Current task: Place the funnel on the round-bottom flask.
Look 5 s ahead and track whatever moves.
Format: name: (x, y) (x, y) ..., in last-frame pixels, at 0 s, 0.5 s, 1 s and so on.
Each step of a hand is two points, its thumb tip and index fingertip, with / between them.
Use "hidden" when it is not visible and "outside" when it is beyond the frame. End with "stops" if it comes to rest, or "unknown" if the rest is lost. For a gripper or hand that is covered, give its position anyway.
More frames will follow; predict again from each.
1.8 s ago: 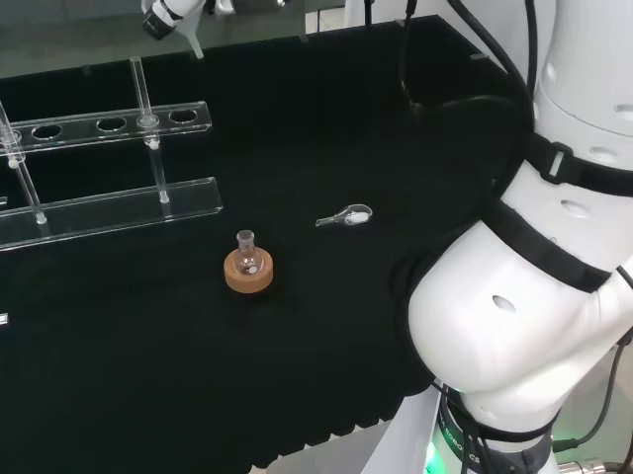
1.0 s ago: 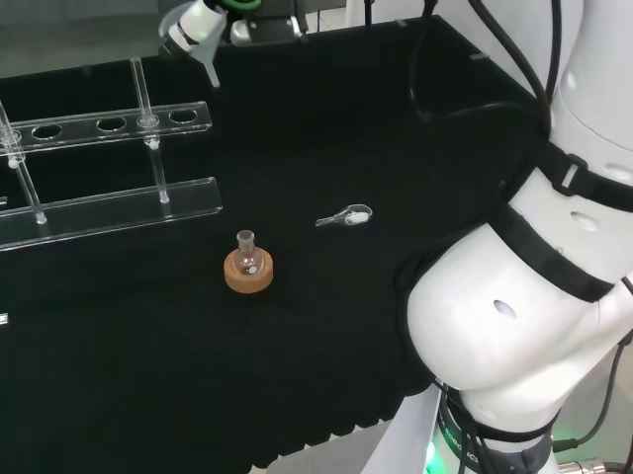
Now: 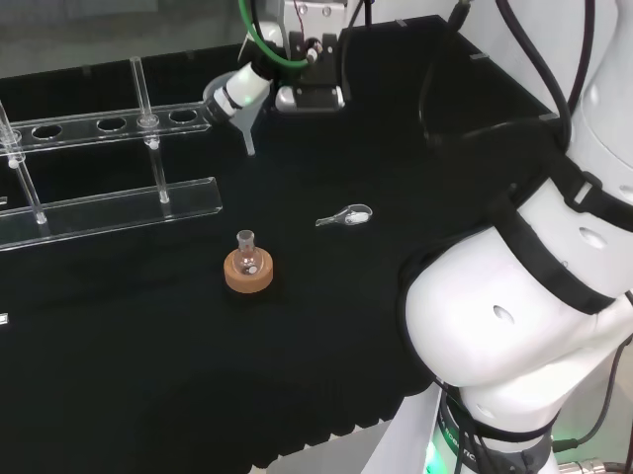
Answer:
translucent plastic funnel: (234, 106) (234, 143) (235, 156) (235, 170) (235, 183) (238, 189) (235, 191) (233, 192) (233, 193) (235, 203) (236, 212)
white and black robot hand: (211, 116)/(229, 95) (207, 152)/(230, 130) (206, 164)/(231, 143) (206, 176)/(232, 156) (206, 189)/(232, 169) (207, 194)/(235, 174) (205, 195)/(232, 176) (204, 196)/(230, 176) (203, 197)/(230, 178) (205, 207)/(232, 187) (207, 216)/(234, 197)

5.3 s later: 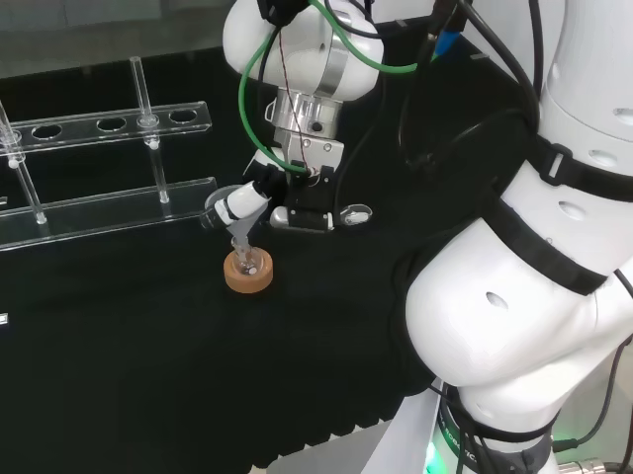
white and black robot hand: (208, 221)/(235, 202) (211, 223)/(238, 203) (212, 225)/(239, 205) (212, 228)/(238, 206) (207, 231)/(235, 208) (203, 234)/(232, 209) (200, 235)/(230, 210) (201, 233)/(231, 209) (201, 229)/(231, 206) (199, 218)/(229, 194) (190, 199)/(227, 170)

